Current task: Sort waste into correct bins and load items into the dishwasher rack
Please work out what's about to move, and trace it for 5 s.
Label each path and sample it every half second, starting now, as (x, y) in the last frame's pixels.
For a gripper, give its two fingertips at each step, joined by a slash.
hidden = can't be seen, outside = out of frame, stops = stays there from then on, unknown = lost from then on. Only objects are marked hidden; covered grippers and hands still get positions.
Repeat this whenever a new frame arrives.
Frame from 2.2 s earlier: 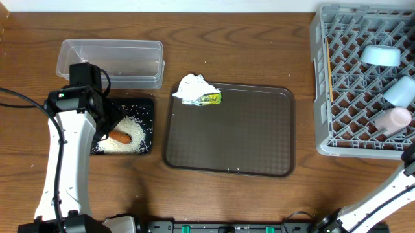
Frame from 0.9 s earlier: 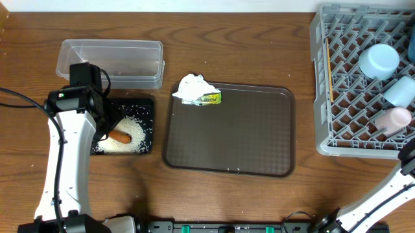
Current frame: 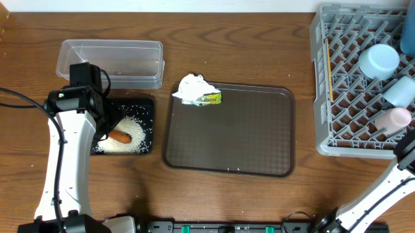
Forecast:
dark blue plate: (409, 35) (414, 49) (410, 41) (412, 49) (413, 49) (412, 45) (412, 44) (412, 44) hidden hidden hidden

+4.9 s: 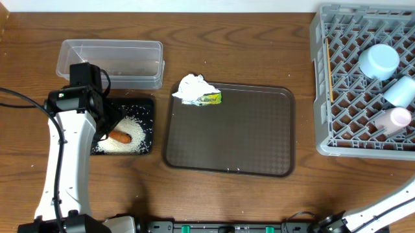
dark blue plate: hidden hidden (398, 21) (393, 20) (388, 19) hidden hidden (399, 17) (388, 29) (380, 36) (380, 36)
robot's right gripper: outside outside outside outside outside outside (353, 26)/(389, 22) (368, 27)/(373, 26) (357, 22)/(357, 22) (388, 23)/(397, 26) (352, 34)/(371, 32)

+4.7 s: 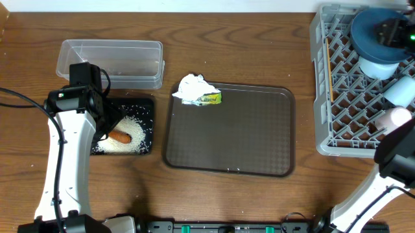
dark blue plate: (380, 36) (380, 36) (384, 41) (376, 36) (347, 25) (326, 28) (332, 31) (337, 34) (354, 38) (357, 36) (366, 42)
robot's right gripper: (374, 26)/(390, 28) (344, 40)/(364, 37) (355, 46)/(356, 46) (346, 27)/(346, 27) (329, 19)/(329, 19) (323, 22)/(323, 22) (334, 28)/(334, 28) (340, 34)/(340, 34) (359, 34)/(359, 34) (363, 28)/(363, 28) (378, 30)/(378, 30)

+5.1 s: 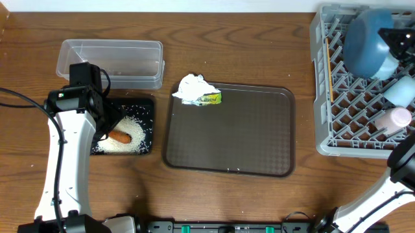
dark blue plate: (368, 43) (375, 60) (376, 64) stops
robot's left gripper: (88, 146)/(112, 120) (88, 146)/(112, 120) (88, 146)/(112, 120) (88, 146)/(112, 120) (88, 146)/(112, 120) (88, 146)/(112, 120) (88, 146)/(112, 120) (88, 146)/(112, 120) (88, 146)/(112, 120) (103, 154)/(127, 127) (152, 140)/(178, 121)
robot's right gripper: (384, 31)/(384, 32) outside outside (336, 48)/(360, 60) (253, 104)/(287, 101) (231, 110)/(260, 111) (236, 110)/(265, 113) (333, 93)/(358, 114) (349, 95)/(374, 118) stops

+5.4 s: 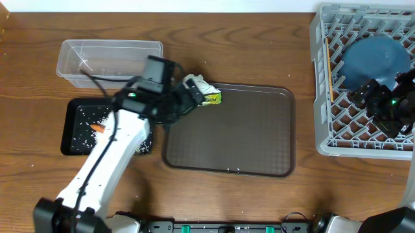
crumpled white napkin: (194, 87) (198, 87) (202, 87) (205, 87) (205, 86) (204, 84) (193, 108) (199, 116) (210, 127) (208, 133) (204, 133)
yellow-green foil wrapper: (202, 98) (204, 100) (205, 101) (206, 102) (208, 103) (209, 105) (194, 127) (197, 134) (195, 144) (189, 150) (182, 153)
robot's left gripper: (179, 114)/(204, 95) (194, 115)/(211, 94) (200, 112)/(211, 97) (207, 107)/(207, 107) (208, 116)/(208, 116) (207, 110)/(207, 109) (187, 134)/(187, 134) (196, 141)/(199, 139) (191, 142)/(192, 141) (188, 150)/(189, 150) (175, 151)/(176, 151)

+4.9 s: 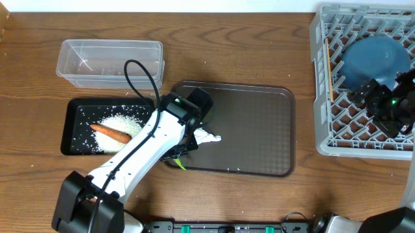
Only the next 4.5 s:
crumpled white napkin: (200, 135) (219, 128) stops
yellow-green foil wrapper: (178, 154) (198, 147) (226, 124) (166, 37) hidden (115, 42) hidden hidden (121, 72) (121, 72)
robot's left gripper: (170, 154)/(171, 154) (195, 147)/(196, 147) (213, 122)/(214, 122) (160, 45)/(161, 45) (129, 51)/(129, 51) (117, 58)/(118, 57) (112, 65)/(113, 62) (112, 80)/(118, 59) (123, 73)/(138, 50) (190, 122)/(214, 116)

